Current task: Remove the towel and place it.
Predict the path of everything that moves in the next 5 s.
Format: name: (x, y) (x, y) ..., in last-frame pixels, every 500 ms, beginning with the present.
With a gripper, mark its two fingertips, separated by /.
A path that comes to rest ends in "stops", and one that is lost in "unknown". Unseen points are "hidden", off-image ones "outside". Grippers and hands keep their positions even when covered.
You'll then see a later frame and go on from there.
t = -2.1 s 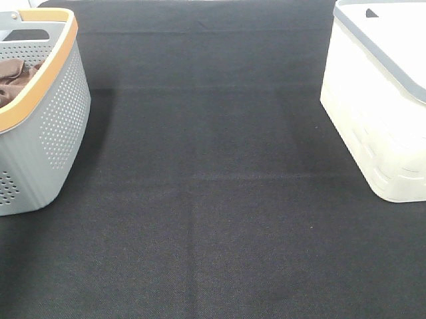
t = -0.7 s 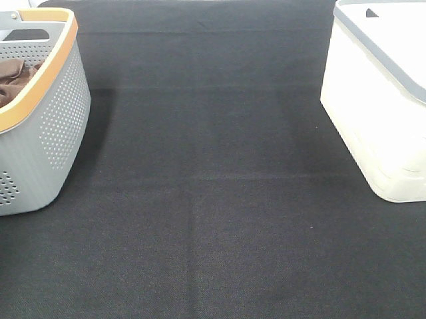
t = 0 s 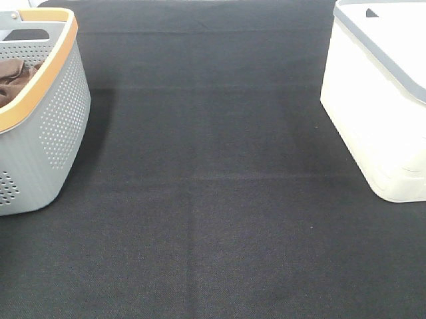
brown towel: (7, 94) (7, 94) (7, 93) (7, 90) (8, 82) (22, 61) (50, 27) (109, 19) (191, 35) (202, 28) (211, 37)
right gripper: outside outside outside outside outside outside outside outside outside (242, 13)/(245, 2) (222, 31)/(228, 13)

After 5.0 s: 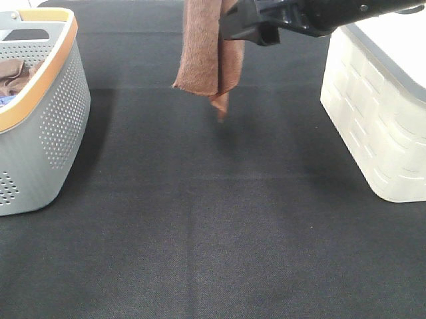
brown towel: (211, 37) (218, 42) (222, 45) (208, 40) (218, 44) (210, 41) (223, 47) (215, 49) (217, 47) (215, 48) (213, 47)
right gripper: (222, 31)/(228, 13) (194, 35)/(204, 13) (161, 41)/(173, 14) (111, 56)/(113, 26) (108, 64)/(115, 31) (121, 67)/(135, 42) (165, 72)/(180, 51) (200, 75)/(208, 54) (217, 72)/(227, 53) (227, 68)/(236, 53) (229, 67)/(237, 53)

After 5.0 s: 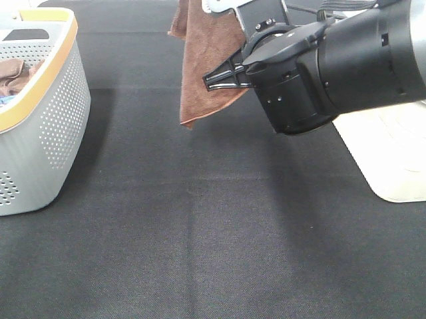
brown towel: (213, 47) (220, 50) (218, 48) (222, 55) (218, 61) (210, 62) (217, 50) (226, 47) (215, 69) (212, 93) (214, 109)
left gripper: outside outside outside outside outside outside outside outside outside (138, 84)/(144, 81) (137, 112)/(143, 110)
right gripper: (229, 67)/(237, 53) (222, 67)/(226, 52) (233, 57)/(238, 48) (240, 48)/(245, 42) (242, 42)/(246, 38) (253, 28)/(257, 24) (274, 4)/(280, 1) outside outside (270, 86)/(274, 82) (285, 124)/(288, 120)

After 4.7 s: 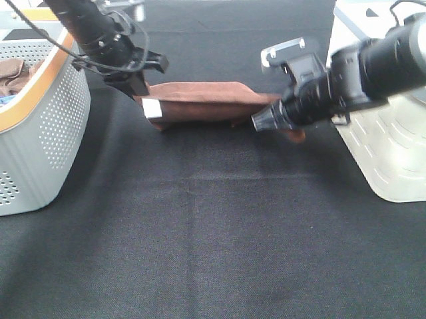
brown towel: (214, 104) (213, 114) (213, 132) (213, 142) (214, 152) (214, 164) (214, 168) stops
left gripper: (138, 99)/(144, 96) (136, 123)/(143, 121) (132, 155)/(139, 154) (129, 169)/(136, 168) (127, 178)/(135, 177) (114, 172)/(139, 179) (104, 140)/(139, 151) (80, 75)/(119, 86) (44, 29)/(87, 36) (23, 106)/(40, 111) outside
right gripper: (278, 109)/(282, 105) (290, 136)/(293, 132) (293, 167)/(296, 163) (292, 184)/(295, 180) (293, 189)/(295, 184) (295, 198)/(303, 183) (301, 195)/(318, 175) (288, 189)/(311, 169) (314, 259)/(328, 223) (384, 265)/(382, 225) outside

